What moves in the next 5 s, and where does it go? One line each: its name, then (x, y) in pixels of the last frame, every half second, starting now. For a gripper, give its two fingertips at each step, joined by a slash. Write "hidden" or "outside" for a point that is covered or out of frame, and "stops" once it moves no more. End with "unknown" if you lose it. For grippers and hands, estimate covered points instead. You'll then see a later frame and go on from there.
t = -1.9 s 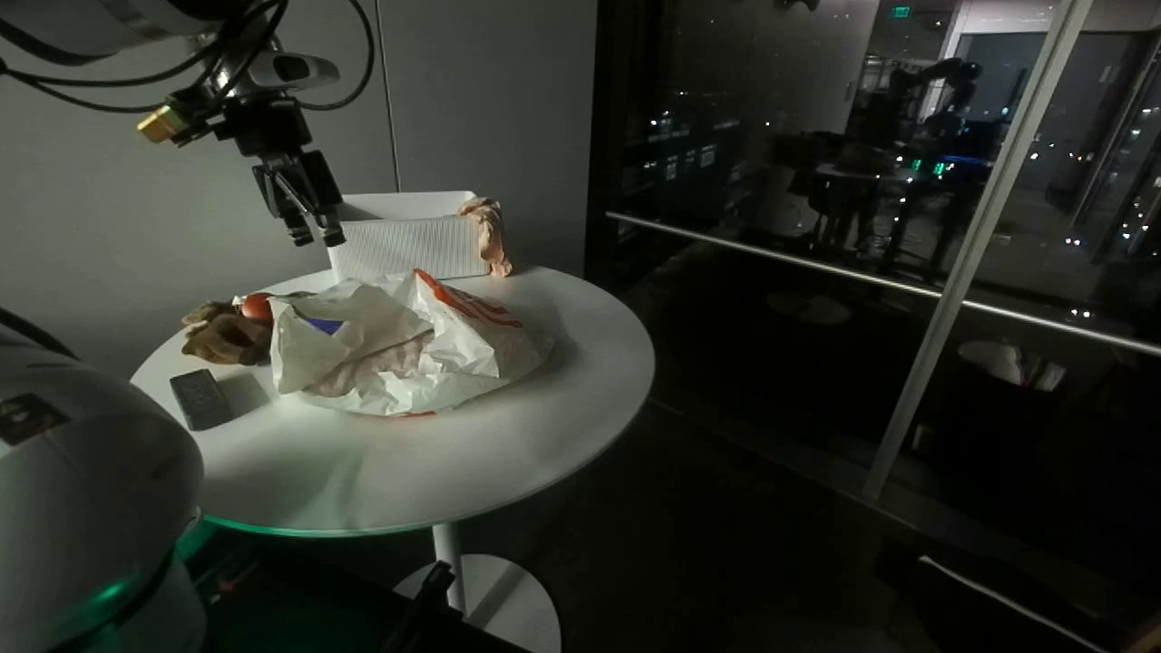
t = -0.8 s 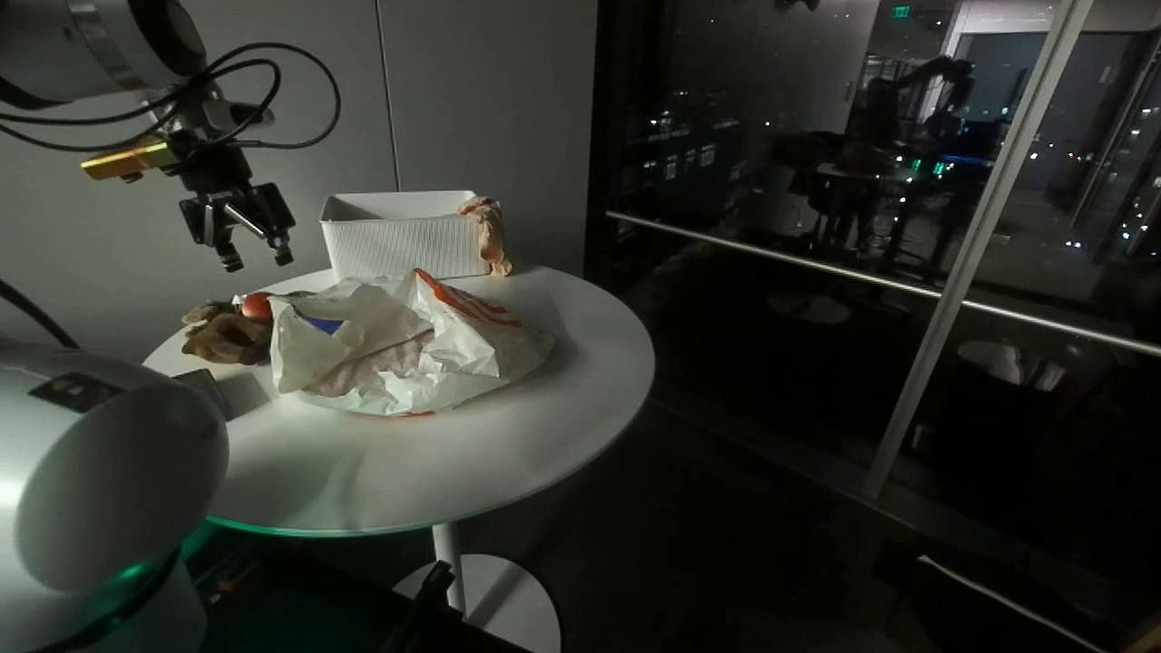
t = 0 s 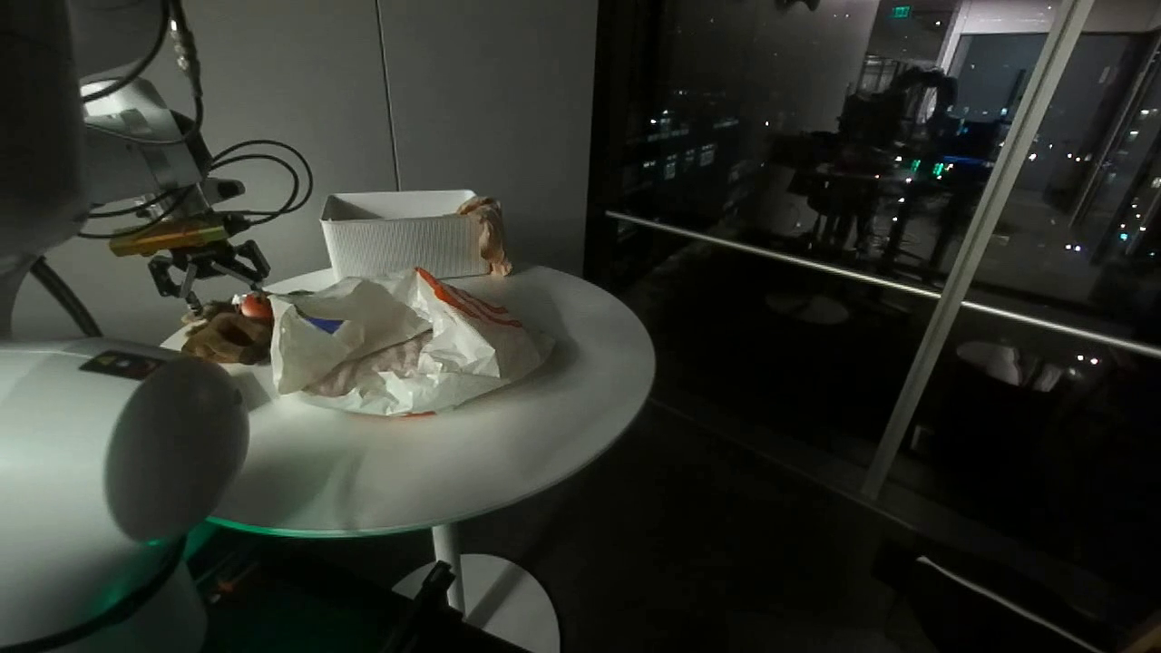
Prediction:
brown plush animal: (232, 334) (232, 334) (235, 316) (237, 297) (251, 273) (296, 235) (334, 218) (357, 259) (380, 301) (366, 320) (386, 338)
gripper: (260, 301)/(204, 313) (240, 334)/(180, 347) (234, 354)/(190, 367) (230, 349)/(218, 352) (228, 267)/(219, 269) (261, 195)/(252, 197) (323, 253)/(315, 256) (343, 326)/(336, 331) (369, 326)/(362, 331) (348, 332)/(340, 335) (375, 355)/(367, 356)

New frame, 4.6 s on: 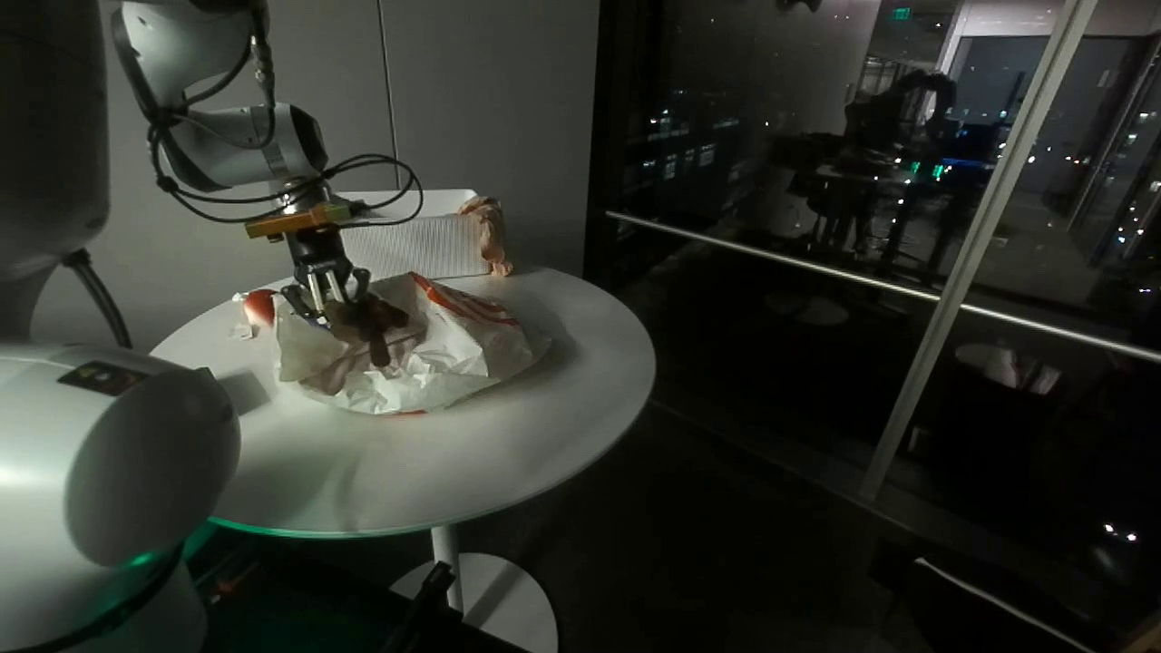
brown plush animal: (363, 323) (390, 341) stops
red and grey plush bird: (274, 308) (274, 308) (274, 308) (274, 308) (274, 308) (274, 308) (274, 308) (274, 308) (275, 308) (280, 299) (291, 256)
gripper: (351, 334)/(343, 337) (382, 356)/(375, 357) (388, 335)/(358, 341) (338, 252)/(276, 259) (274, 246)/(213, 262) (296, 270)/(249, 296) (308, 273)/(264, 298) (297, 278)/(254, 303) (297, 302)/(259, 326) (289, 314)/(272, 325) (281, 261)/(276, 264)

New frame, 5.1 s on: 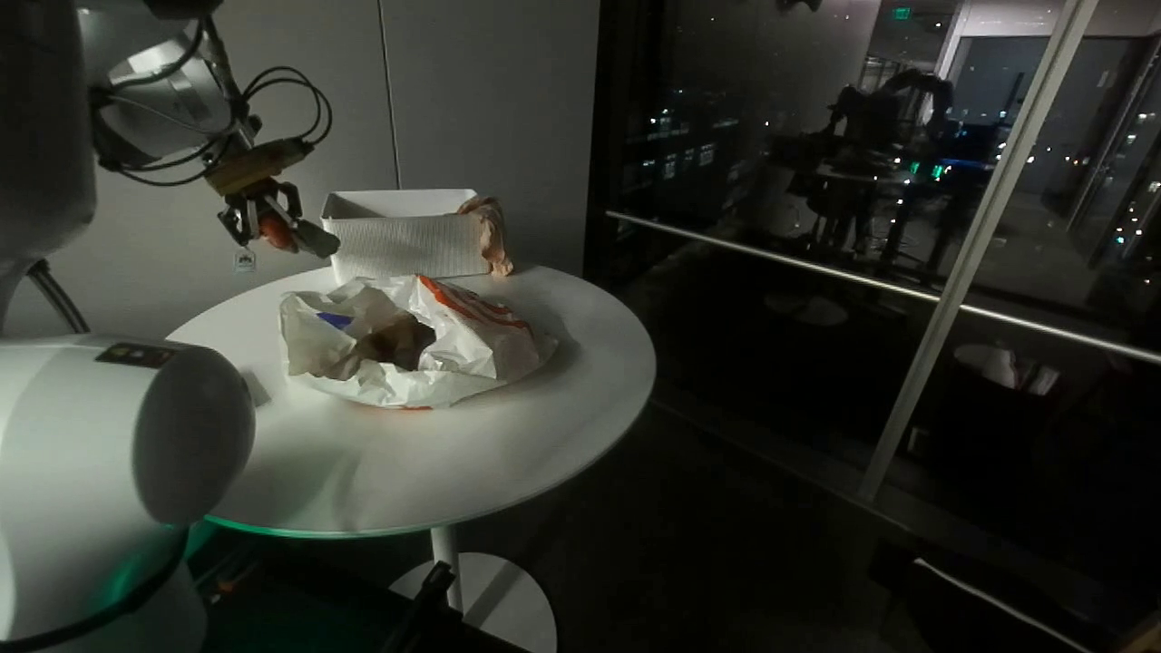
red and grey plush bird: (296, 236) (335, 232) (359, 305) (371, 308) (383, 312) (394, 316) stops
gripper: (288, 243)/(283, 245) (334, 238)/(329, 241) (360, 311)/(354, 314) (380, 337)/(375, 340) (408, 328)/(397, 335) (398, 309)/(359, 325) (357, 268)/(305, 288) (296, 269)/(247, 292) (294, 277)/(245, 300) (301, 259)/(257, 280) (329, 265)/(288, 283)

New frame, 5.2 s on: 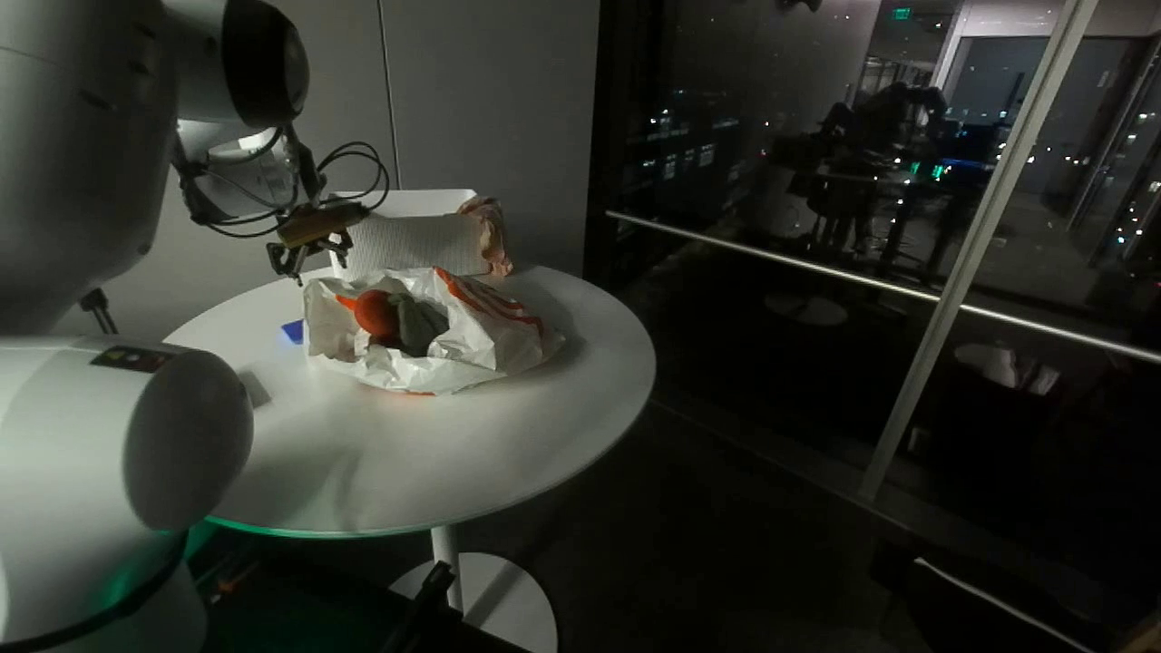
white bottle with orange cap: (345, 298) (345, 298) (345, 298) (345, 297) (346, 296) (343, 260) (343, 216) (344, 237) (361, 273) (382, 311) (397, 339)
gripper: (342, 267)/(302, 284) (360, 265)/(323, 284) (369, 274)/(331, 292) (375, 283)/(336, 298) (366, 293)/(346, 300) (357, 264)/(337, 270) (360, 213)/(339, 221) (366, 234)/(342, 243) (372, 303)/(346, 311) (396, 336)/(370, 343) (417, 348)/(382, 358)

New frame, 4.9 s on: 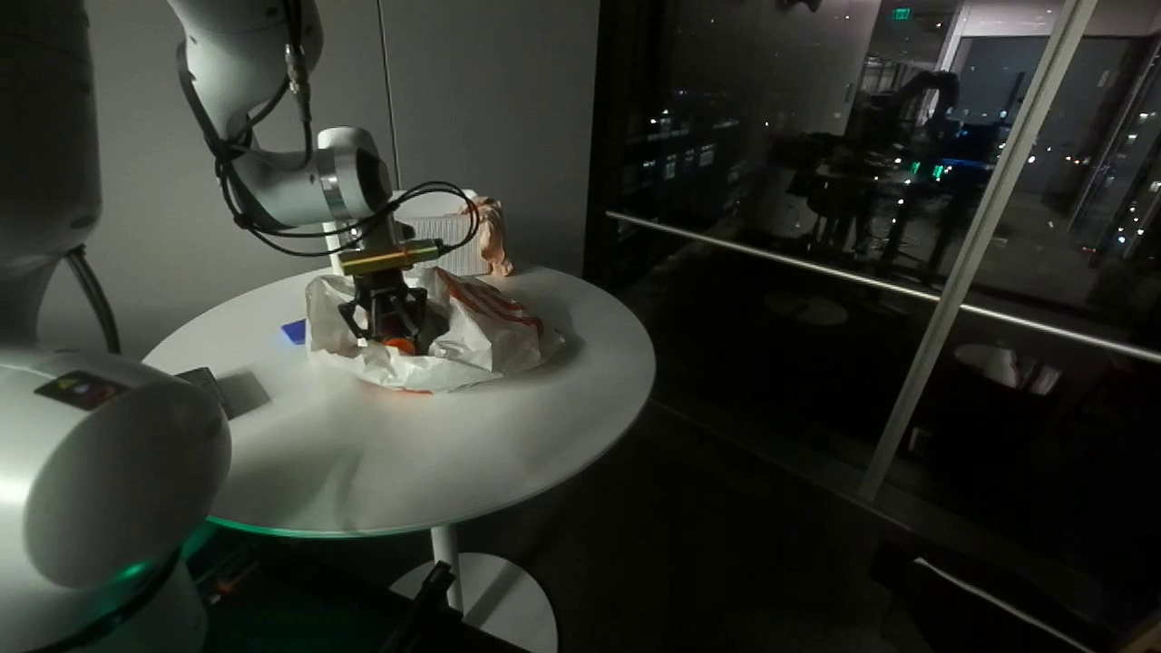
red and grey plush bird: (401, 321) (402, 321) (394, 319) (392, 318) (386, 316) (381, 314) stops
gripper: (411, 349)/(384, 357) (417, 329)/(366, 342) (349, 295)/(296, 303) (305, 305)/(255, 316) (294, 299)/(257, 320) (314, 291)/(297, 321) (314, 252)/(305, 286) (349, 253)/(341, 284) (303, 245)/(296, 279) (285, 286)/(274, 318) (299, 304)/(289, 334)

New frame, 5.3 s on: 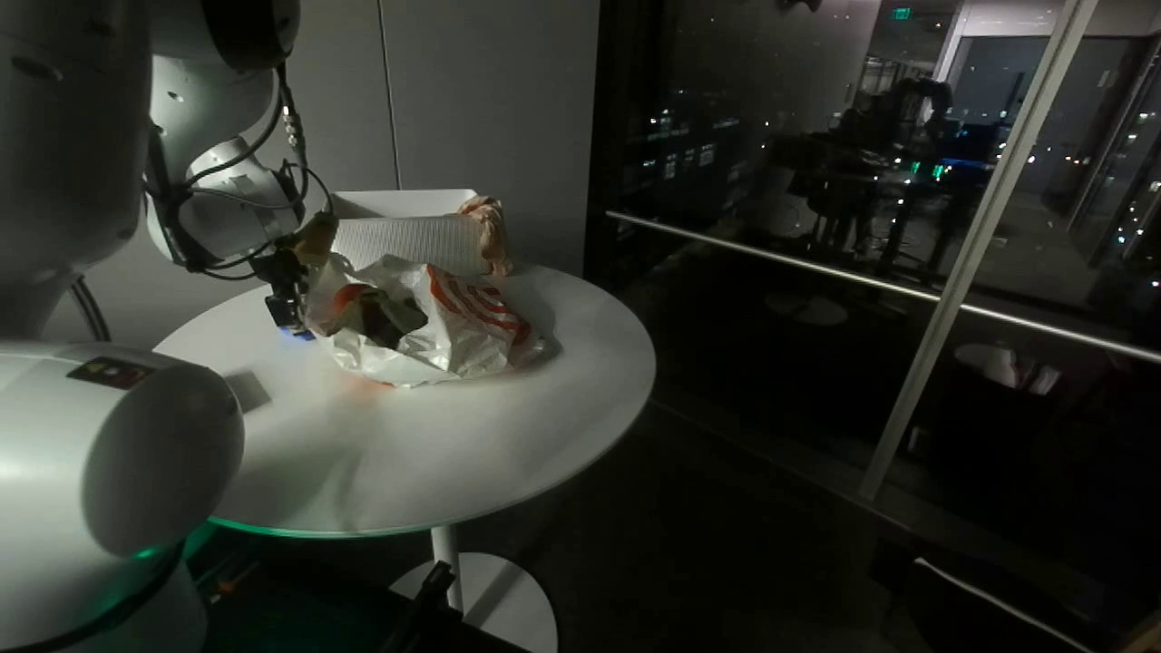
gripper: (310, 304)/(302, 333) (321, 313)/(312, 339) (320, 315)/(315, 334) (322, 324)/(321, 329) (314, 309)/(306, 327) (310, 292)/(287, 316) (311, 297)/(282, 321) (323, 299)/(294, 323) (319, 299)/(305, 315) stops

